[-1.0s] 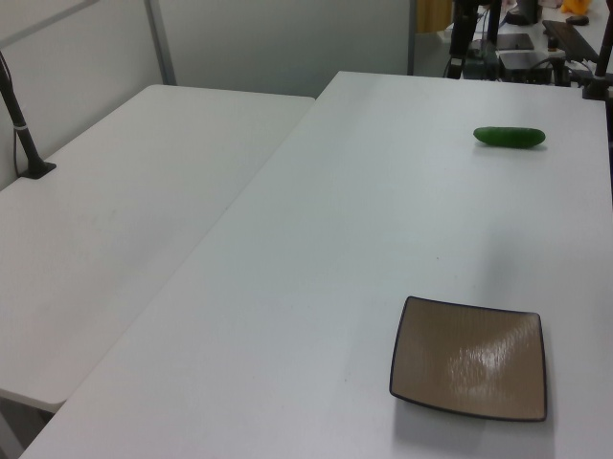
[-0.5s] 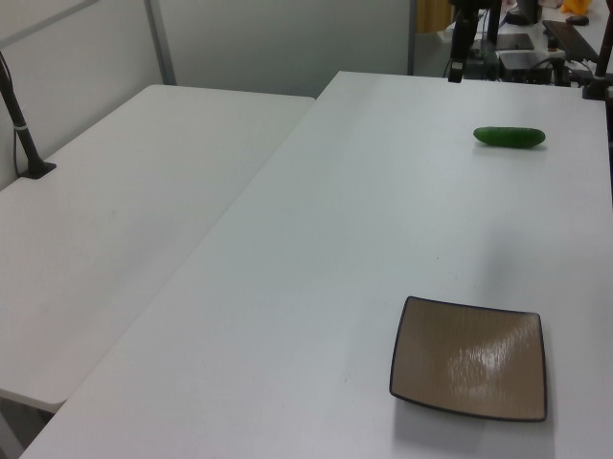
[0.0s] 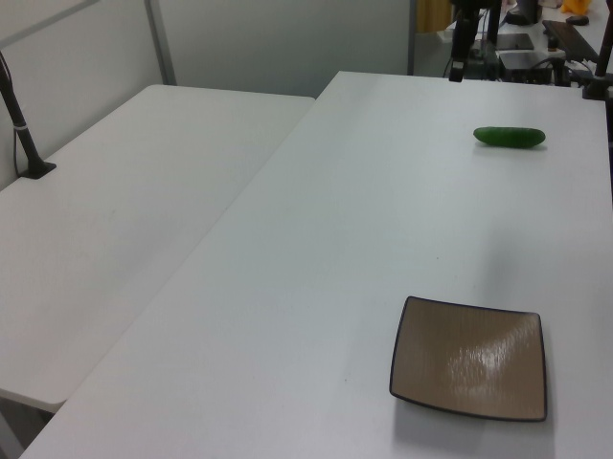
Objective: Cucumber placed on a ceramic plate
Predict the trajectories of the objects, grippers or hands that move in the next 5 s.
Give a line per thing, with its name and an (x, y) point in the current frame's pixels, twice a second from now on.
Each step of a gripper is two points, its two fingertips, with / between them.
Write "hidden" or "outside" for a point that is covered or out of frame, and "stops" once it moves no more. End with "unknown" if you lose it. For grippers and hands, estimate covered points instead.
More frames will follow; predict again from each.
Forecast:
green cucumber: (510, 137) (510, 137) (510, 137) (510, 137) (510, 137) (510, 138) (509, 134) (508, 102) (504, 62) (488, 64) (475, 114)
gripper: (459, 67)/(453, 83) (483, 44)/(488, 59) (502, 65)/(498, 82) (506, 101)/(500, 120) (506, 123)/(501, 142) (510, 135)/(507, 152) (509, 141)/(507, 150) (506, 113)/(505, 122) (505, 66)/(507, 73) (481, 70)/(484, 78) (469, 123)/(472, 132)

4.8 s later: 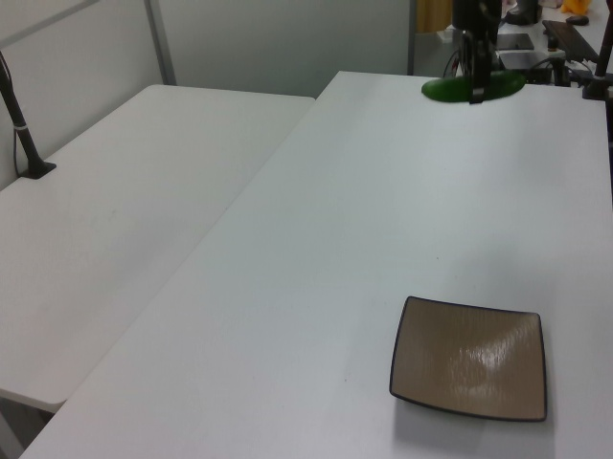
green cucumber: (473, 86) (478, 158) (481, 257) (469, 328) (467, 347) (466, 358) stops
gripper: (469, 99)/(473, 108) (475, 164)/(478, 177) (481, 261)/(482, 278) (470, 330)/(469, 349) (464, 351)/(461, 370) (467, 359)/(463, 384) (459, 325)/(451, 366) (465, 188)/(447, 219) (491, 98)/(463, 119) (484, 67)/(470, 83) (464, 66)/(461, 82)

